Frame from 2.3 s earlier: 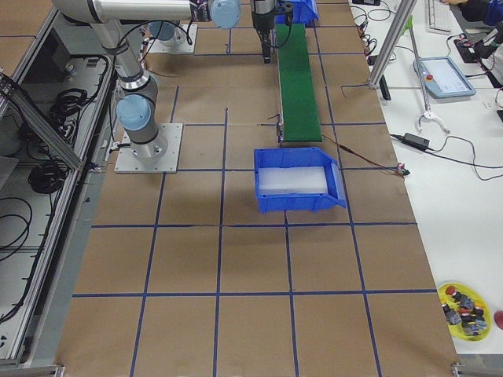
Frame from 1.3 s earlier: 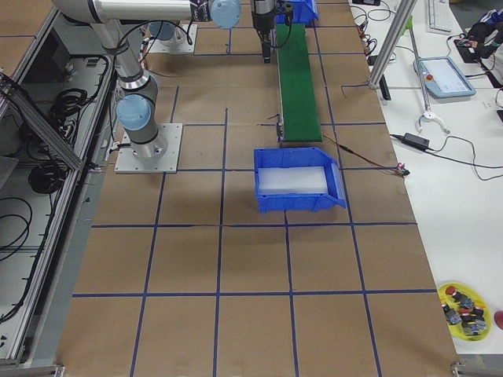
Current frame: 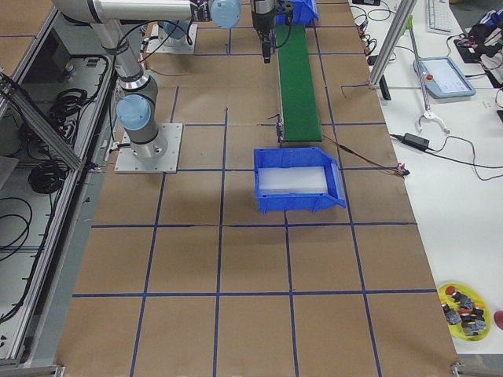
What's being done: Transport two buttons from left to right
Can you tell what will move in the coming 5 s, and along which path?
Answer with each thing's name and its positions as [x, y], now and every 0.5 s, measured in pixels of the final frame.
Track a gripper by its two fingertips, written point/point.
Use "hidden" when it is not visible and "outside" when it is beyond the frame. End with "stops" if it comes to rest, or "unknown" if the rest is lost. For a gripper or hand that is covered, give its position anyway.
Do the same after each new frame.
robot's left gripper: outside outside outside/[281, 4] [278, 4]/[279, 12] [276, 8]/[277, 16] [276, 11]/[277, 17] [277, 8]/[277, 10] outside outside outside/[288, 2] [293, 19]/[293, 23]

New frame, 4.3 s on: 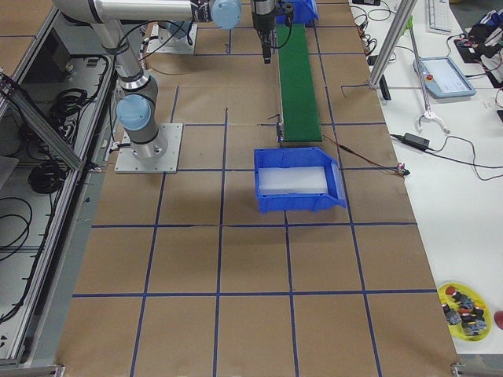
yellow-capped push button: hidden hidden [290, 21] [290, 26] [290, 32] [290, 37] [290, 39] [291, 42] [291, 45] [291, 48] [291, 51]
robot's left gripper: outside [290, 10]/[291, 13] [292, 29]/[292, 32] [290, 30]/[291, 35] [292, 19]/[293, 28] outside/[296, 6] outside outside outside outside outside/[295, 4]

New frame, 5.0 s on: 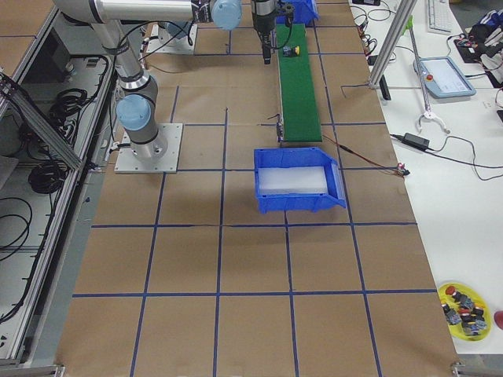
yellow-capped push button: [291, 51] [291, 54] [291, 57] [292, 60] [292, 63] [293, 66] [293, 69] [293, 72] [294, 75] [294, 78] [294, 81]
robot's left gripper: outside/[295, 4] [289, 7]/[290, 15] [289, 11]/[289, 17] [290, 12]/[290, 15] [291, 2]/[291, 5] outside outside [292, 3]/[292, 7] [290, 20]/[290, 24] [290, 29]/[290, 33] [291, 23]/[292, 31]

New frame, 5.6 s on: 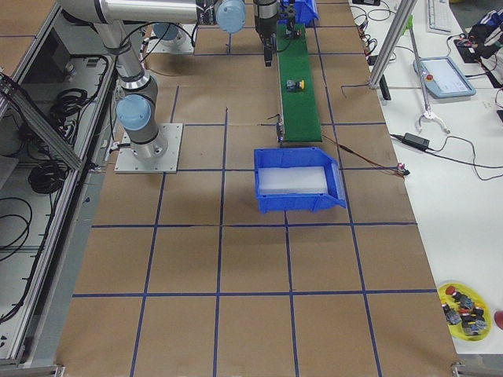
yellow-capped push button: [295, 85] [296, 89] [296, 93] [297, 96] [297, 100] [299, 102] [302, 102] [302, 114] [300, 142] [298, 167] [291, 173]
red-capped push button: [292, 34] hidden hidden hidden hidden hidden hidden hidden hidden [296, 60] [297, 63]
robot's left gripper: [287, 1]/[289, 10] outside outside stops
robot's right gripper: [267, 51]/[268, 67] [276, 60]/[277, 75] [293, 73]/[294, 88] [299, 85]/[300, 100] [299, 90]/[300, 105] [297, 97]/[298, 111] [300, 103]/[301, 110] [309, 107]/[311, 115] [310, 139]/[314, 148] [295, 165]/[298, 174] [285, 175]/[288, 184]

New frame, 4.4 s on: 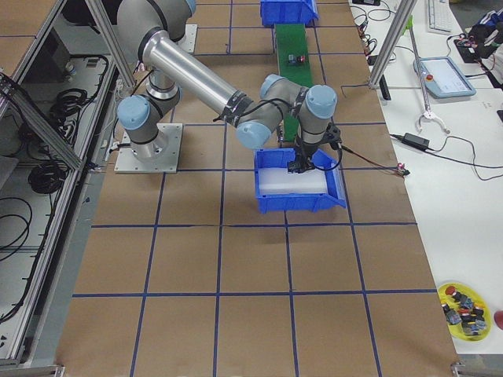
yellow-capped push button: [299, 167] [292, 173] [286, 179] [281, 184] stops
red-capped push button: [296, 60] [297, 63] [297, 66] [298, 68] hidden hidden hidden hidden [300, 86] [300, 90] [301, 93]
robot's right gripper: [297, 162]/[300, 172] [286, 175]/[289, 184] [279, 179]/[282, 188] [278, 176]/[282, 189] [281, 169]/[286, 189] [288, 153]/[290, 173] [297, 116]/[298, 135] [297, 77]/[295, 93] [295, 70]/[292, 85] [294, 73]/[291, 88] [300, 78]/[298, 94]

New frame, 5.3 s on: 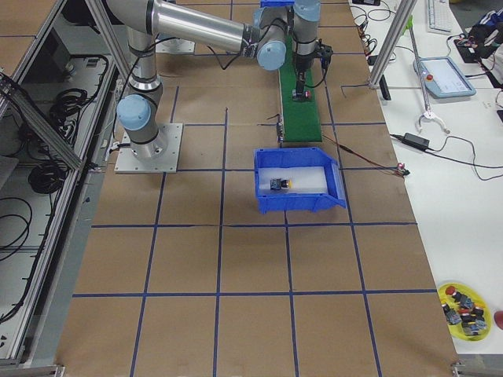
red-capped push button: [301, 95] [302, 99] [302, 103] [303, 106] [303, 108] [303, 110] [306, 114] [309, 122] [311, 148] [313, 174] [311, 180]
robot's right gripper: [301, 82]/[299, 98] [300, 87]/[298, 103] [299, 92]/[297, 107] [302, 99]/[301, 115] [302, 106]/[301, 121] [299, 111]/[298, 118] [300, 107]/[300, 114] [307, 130]/[309, 138] [308, 162]/[310, 170] [309, 176]/[310, 184] [304, 179]/[305, 187]

